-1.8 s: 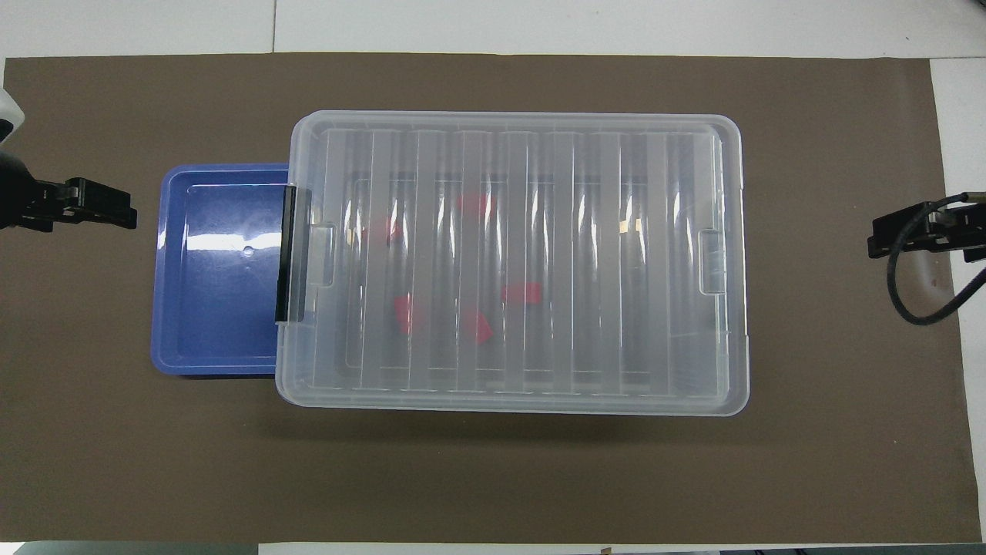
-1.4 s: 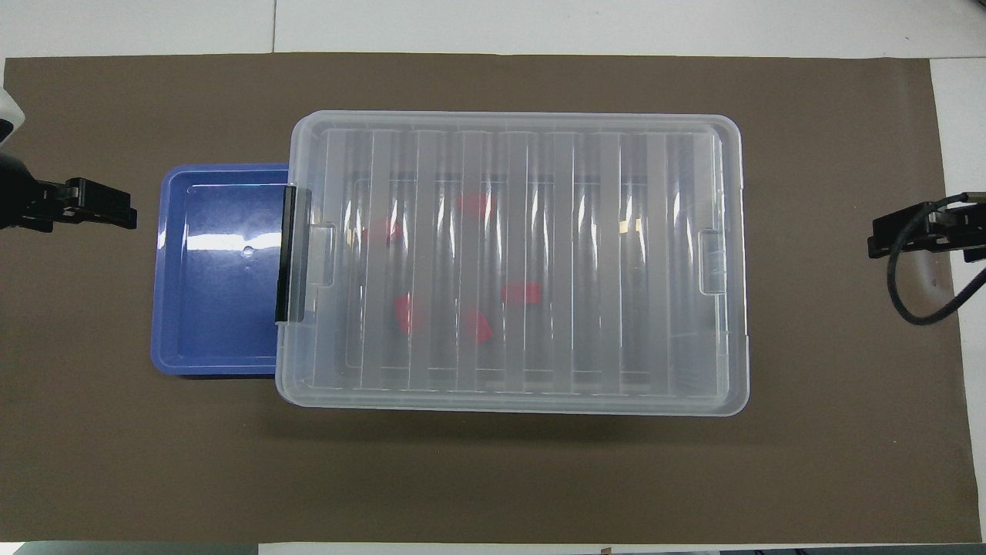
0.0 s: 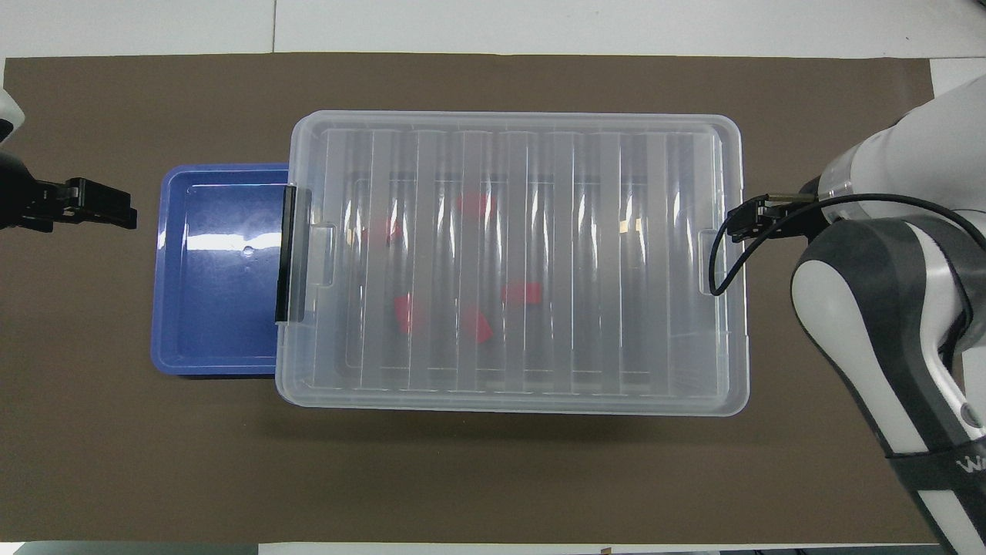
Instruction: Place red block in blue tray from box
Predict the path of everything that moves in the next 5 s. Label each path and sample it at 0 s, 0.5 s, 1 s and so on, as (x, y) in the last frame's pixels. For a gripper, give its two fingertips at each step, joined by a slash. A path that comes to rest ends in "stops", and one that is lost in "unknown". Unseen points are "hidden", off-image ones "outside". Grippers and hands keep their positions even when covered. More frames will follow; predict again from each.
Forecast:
clear plastic lid: (515, 261) (515, 261) (516, 261) (543, 261) (574, 261) (610, 262) (638, 263) (663, 265) (683, 265) (687, 265) (694, 267)
robot's left gripper: (123, 215)/(43, 220) (123, 215)/(43, 220) (123, 215)/(43, 220) (123, 215)/(43, 220) (123, 215)/(43, 220) (123, 215)/(43, 220) (153, 219)/(75, 219) (284, 235)/(211, 246) (384, 270)/(320, 287) (418, 286)/(363, 303) (426, 294)/(377, 309)
robot's right gripper: (808, 238)/(738, 234) (787, 247)/(720, 244) (785, 254)/(720, 253) (811, 249)/(746, 252) (846, 245)/(782, 252) (884, 242)/(820, 253) (909, 243)/(847, 256) (934, 244)/(871, 260) (953, 246)/(891, 263) (956, 245)/(895, 265) (964, 247)/(903, 267)

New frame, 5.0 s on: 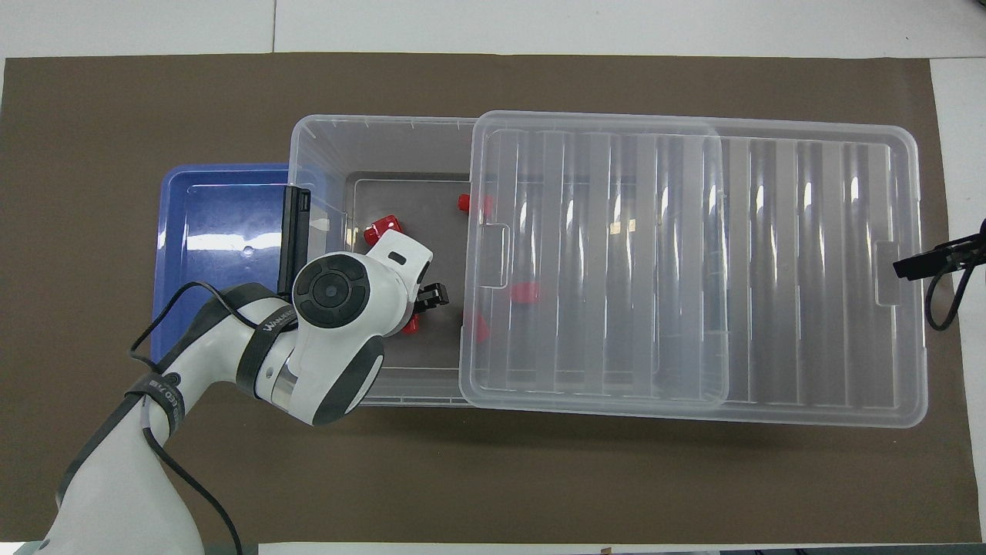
clear plastic lid: (695, 267) (695, 267) (695, 267) (695, 267) (695, 267) (695, 267) (695, 267) (678, 265) (648, 264) (615, 262) (595, 261)
red block: (407, 313) (406, 316) (386, 326) (336, 328) (236, 309) (196, 286) (237, 270) stops
robot's left gripper: (428, 296)/(379, 310) (418, 304)/(399, 310) (393, 314)/(372, 321) (320, 322)/(295, 329) (204, 292)/(179, 296) (213, 264)/(191, 267) (246, 264)/(226, 265) (255, 259)/(214, 260) (209, 235)/(145, 238) (135, 209)/(56, 214) (93, 218)/(8, 226)
robot's right gripper: (964, 247)/(903, 267) (967, 245)/(906, 265) (970, 226)/(905, 246) (963, 214)/(886, 229) outside/(928, 225) outside/(957, 245) (946, 257)/(946, 258) (904, 254)/(903, 254) (877, 255)/(877, 255) (842, 252)/(841, 252) (820, 249)/(819, 249)

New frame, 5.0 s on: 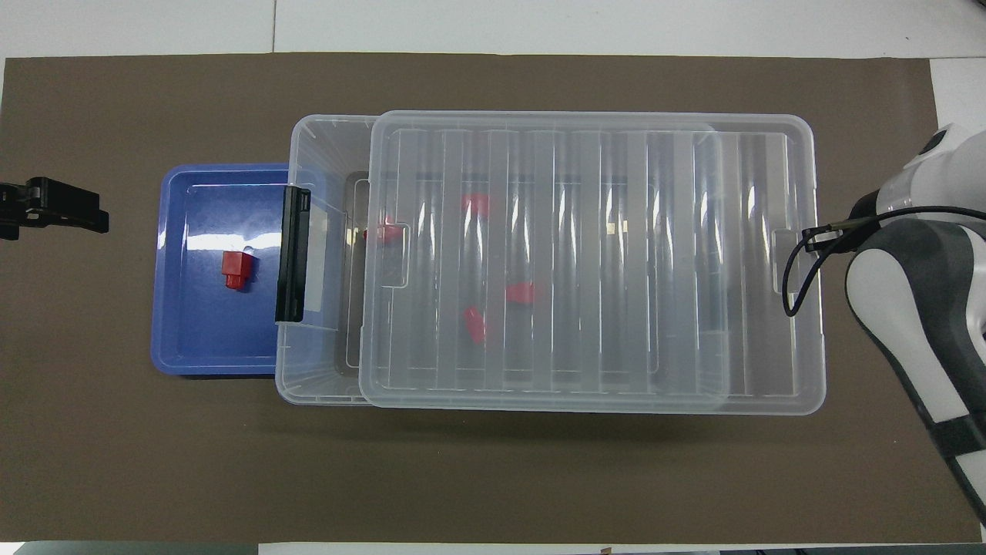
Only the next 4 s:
clear plastic lid: (593, 261) (574, 261) (545, 261) (541, 261) (538, 261) (514, 261) stops
robot's right gripper: (817, 248)/(816, 249) (790, 247)/(787, 248) (771, 250)/(768, 250) (768, 249)/(765, 249) (750, 250)/(747, 250) (750, 250)/(742, 250) (807, 252)/(768, 256) (950, 239)/(864, 241) (974, 240)/(886, 243)

